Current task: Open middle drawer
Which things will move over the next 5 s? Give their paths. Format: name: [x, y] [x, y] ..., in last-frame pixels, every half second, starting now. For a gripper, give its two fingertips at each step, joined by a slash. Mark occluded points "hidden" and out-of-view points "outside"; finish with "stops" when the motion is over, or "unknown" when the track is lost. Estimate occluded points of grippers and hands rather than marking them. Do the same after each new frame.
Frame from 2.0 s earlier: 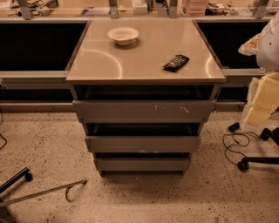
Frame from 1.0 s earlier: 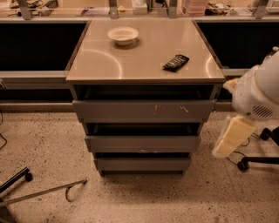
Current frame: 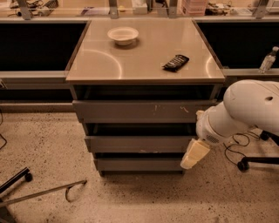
robot gripper: [197, 113]/[184, 167] [196, 114]/[183, 167] [192, 117]/[181, 168] [189, 122]/[180, 169] [187, 127]/[179, 170] [184, 131]/[178, 171] [181, 133]/[177, 172] [177, 133]/[173, 171] [175, 132]/[172, 170] [174, 131]/[170, 168] [172, 131]/[169, 168]

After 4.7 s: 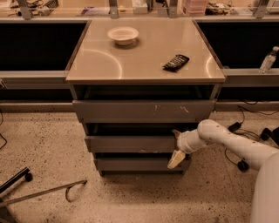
gray drawer: [143, 134] [143, 134] [143, 135] [143, 137] [143, 141] [143, 144] [143, 145] [142, 149] [143, 152] [143, 153] [143, 155]
robot gripper: [173, 131]/[170, 167] [171, 132]/[169, 168] [169, 133]/[168, 170] [168, 136]/[168, 173] [167, 142]/[169, 180] [166, 147]/[170, 185] [166, 149]/[170, 188] [166, 153]/[171, 193] [166, 159]/[171, 199] [165, 160]/[171, 202] [165, 163]/[171, 204]

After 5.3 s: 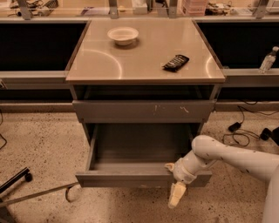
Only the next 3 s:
gray drawer: [143, 156] [143, 158] [143, 161] [143, 165] [143, 169] [143, 171] [143, 172]
robot gripper: [166, 166]/[171, 206] [165, 168]/[171, 212] [165, 172]/[171, 216] [164, 179]/[172, 219] [162, 187]/[173, 221] [162, 191]/[174, 221] [163, 192]/[175, 221]

